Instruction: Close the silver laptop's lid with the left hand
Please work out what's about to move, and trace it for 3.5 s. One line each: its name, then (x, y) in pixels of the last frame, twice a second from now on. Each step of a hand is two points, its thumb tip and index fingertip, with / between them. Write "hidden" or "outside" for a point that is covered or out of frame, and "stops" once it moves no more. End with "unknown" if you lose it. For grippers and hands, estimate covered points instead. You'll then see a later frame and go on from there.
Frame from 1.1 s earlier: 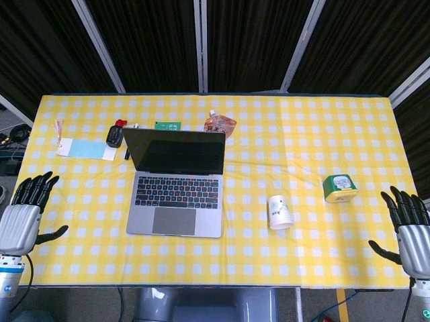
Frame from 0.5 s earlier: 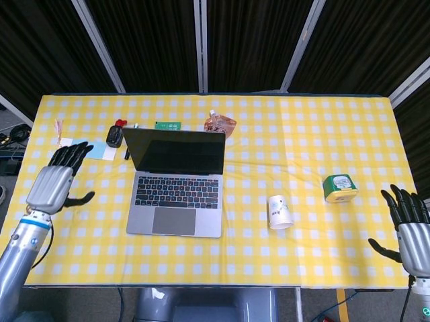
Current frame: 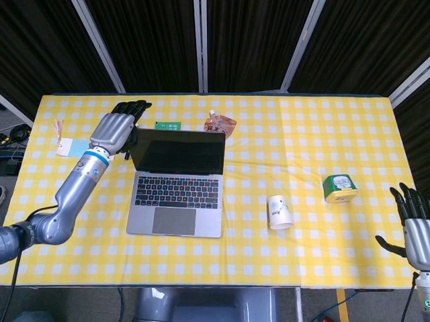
silver laptop: (175, 182) (175, 182) (176, 188) (178, 198) (180, 207) (181, 211) stops
left robot hand: (136, 140)/(150, 104) (149, 142)/(165, 126) (148, 150)/(163, 137) (146, 167)/(162, 154) (148, 190)/(163, 179) (155, 215)/(171, 208) (161, 228)/(179, 220) (161, 227)/(183, 218)

